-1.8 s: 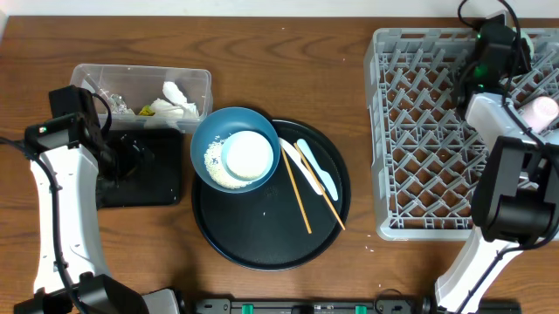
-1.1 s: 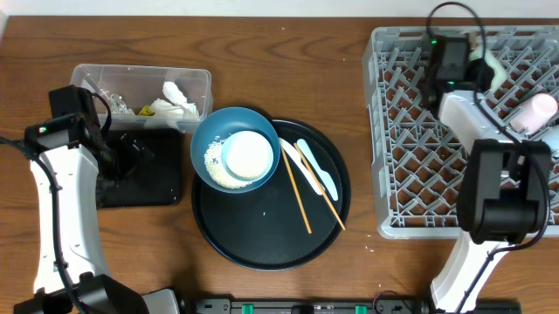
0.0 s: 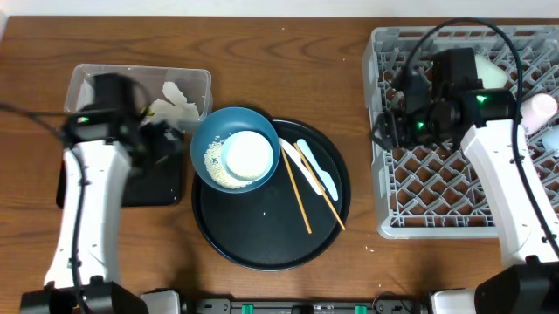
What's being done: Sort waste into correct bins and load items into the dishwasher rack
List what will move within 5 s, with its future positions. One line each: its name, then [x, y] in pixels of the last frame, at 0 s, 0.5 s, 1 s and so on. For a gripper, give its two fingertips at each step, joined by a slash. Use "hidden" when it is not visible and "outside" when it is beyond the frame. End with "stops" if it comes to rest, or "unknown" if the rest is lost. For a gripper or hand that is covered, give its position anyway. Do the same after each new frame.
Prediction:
small light blue bowl: [247, 156] [247, 156] [247, 156] [247, 156] [246, 157] [239, 160] [232, 152] [225, 145] [186, 139] [147, 132] [145, 130]
robot's left gripper: [136, 171]/[175, 146] [220, 150]/[263, 145] [238, 156]/[278, 155] [239, 158]/[278, 156] [242, 165]/[271, 165] [249, 166]/[264, 166] [255, 166]/[256, 166] [255, 152]/[256, 152] [203, 123]/[204, 123] [158, 119]/[159, 119] [145, 118]/[145, 117]
robot's right gripper: [374, 136]/[401, 133] [400, 139]/[429, 141] [401, 140]/[430, 142] [401, 142]/[430, 144] stops

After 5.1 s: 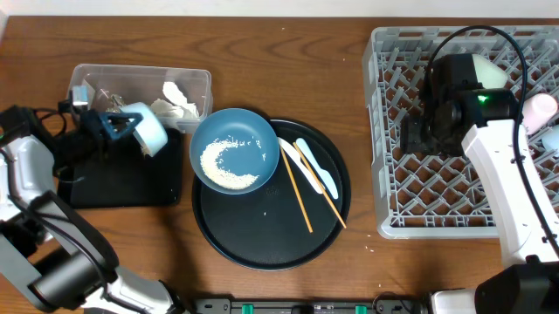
small light blue bowl: [144, 129] [140, 127] [139, 127] [138, 127] [138, 126] [143, 124] [177, 132] [219, 143] [238, 150] [242, 153] [246, 157]
robot's left gripper: [141, 117]/[141, 116] [131, 116]/[130, 116] [130, 116]/[130, 116] [129, 115]/[128, 115] [127, 115]/[127, 114] [133, 114]/[133, 113] [181, 112]/[182, 112] [247, 140]/[247, 140] [258, 153]/[260, 153] [239, 154]/[256, 157] [131, 163]/[163, 146]
robot's right gripper: [403, 143]/[433, 145] [403, 143]/[433, 145] [403, 144]/[433, 146] [403, 144]/[433, 146] [403, 144]/[433, 146] [403, 144]/[433, 147] [403, 144]/[433, 146] [403, 144]/[433, 147] [403, 145]/[434, 147] [393, 139]/[428, 138] [298, 125]/[326, 103]

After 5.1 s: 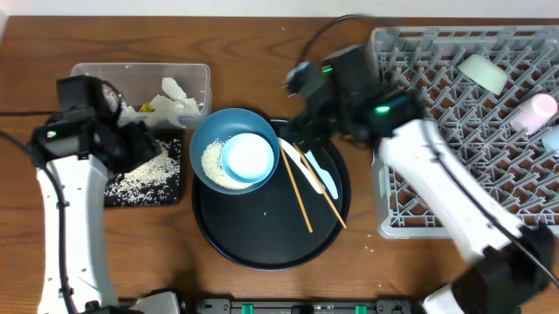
small light blue bowl: [247, 158] [246, 158] [248, 157] [246, 160] [247, 149] [279, 108] [379, 60] [477, 41] [490, 51] [478, 54] [462, 51]
robot's right gripper: [279, 135]/[304, 111] [254, 155]/[273, 133] [257, 159]/[273, 140] [265, 150]/[266, 149] [264, 145]/[264, 145] [303, 84]/[303, 84] [423, 36]/[423, 36] [528, 22]/[528, 22] [503, 46]/[503, 46] [497, 37]/[497, 37] [460, 35]/[460, 35]

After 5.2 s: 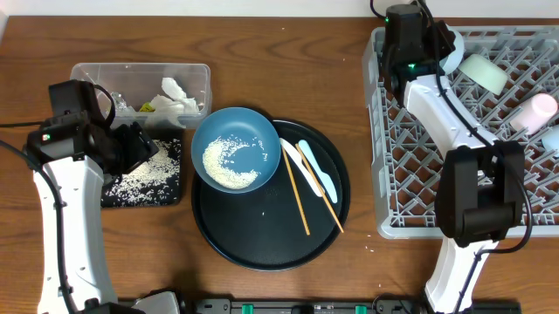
small light blue bowl: [446, 51] [451, 40] [456, 52] [439, 62] [421, 73] [416, 75] stops
large dark blue bowl: [236, 150] [236, 150] [236, 150] [236, 150] [236, 150] [236, 150] [236, 150] [234, 150] [232, 151] [227, 150] [218, 148]
robot's left gripper: [117, 174]/[149, 149] [117, 174]/[149, 148] [117, 174]/[148, 148] [117, 174]/[148, 148] [117, 174]/[148, 148] [117, 174]/[148, 148] [143, 154]/[177, 134] [239, 154]/[275, 155] [250, 166]/[282, 171] [263, 170]/[264, 170] [261, 172]/[262, 172]
robot's right gripper: [452, 36]/[452, 36] [460, 22]/[460, 22] [462, 34]/[462, 34] [453, 41]/[453, 41] [408, 53]/[425, 42] [402, 76]/[430, 67] [416, 112]/[451, 111] [415, 117]/[449, 118] stops

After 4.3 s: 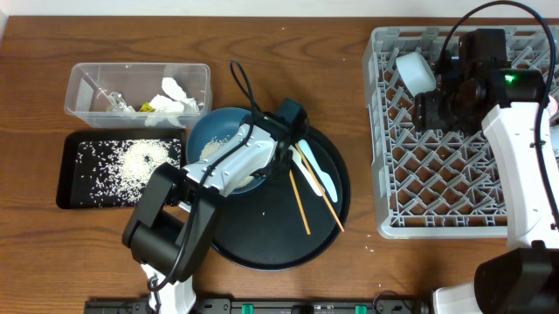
large dark blue bowl: [231, 151] [221, 149] [212, 147] [171, 146] [140, 142] [142, 127] [134, 118] [134, 119] [136, 124] [170, 120] [223, 145]
robot's left gripper: [260, 170]/[271, 172] [261, 177]/[262, 177] [251, 152]/[252, 152] [193, 133]/[194, 133] [158, 122]/[159, 122] [137, 106]/[137, 105] [128, 104]/[128, 104] [129, 110]/[129, 110] [129, 107]/[129, 106] [158, 102]/[157, 102] [256, 145]/[257, 145]

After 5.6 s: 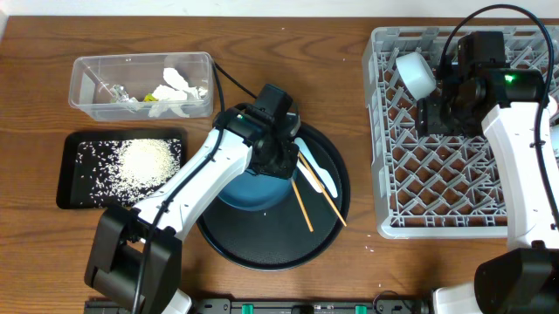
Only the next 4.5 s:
large dark blue bowl: [253, 169] [254, 170] [254, 170] [254, 170] [247, 176] [248, 164] [268, 136] [366, 109] [476, 87] [493, 93]
robot's left gripper: [278, 167]/[294, 170] [208, 156]/[237, 153] [129, 172]/[159, 154] [123, 174]/[152, 154] stops
robot's right gripper: [419, 125]/[453, 125] [395, 117]/[432, 111] [291, 140]/[319, 121] [279, 156]/[296, 147] [280, 158]/[281, 158] [282, 156]/[282, 156] [307, 114]/[307, 114] [488, 54]/[488, 54] outside [555, 91]/[555, 91]

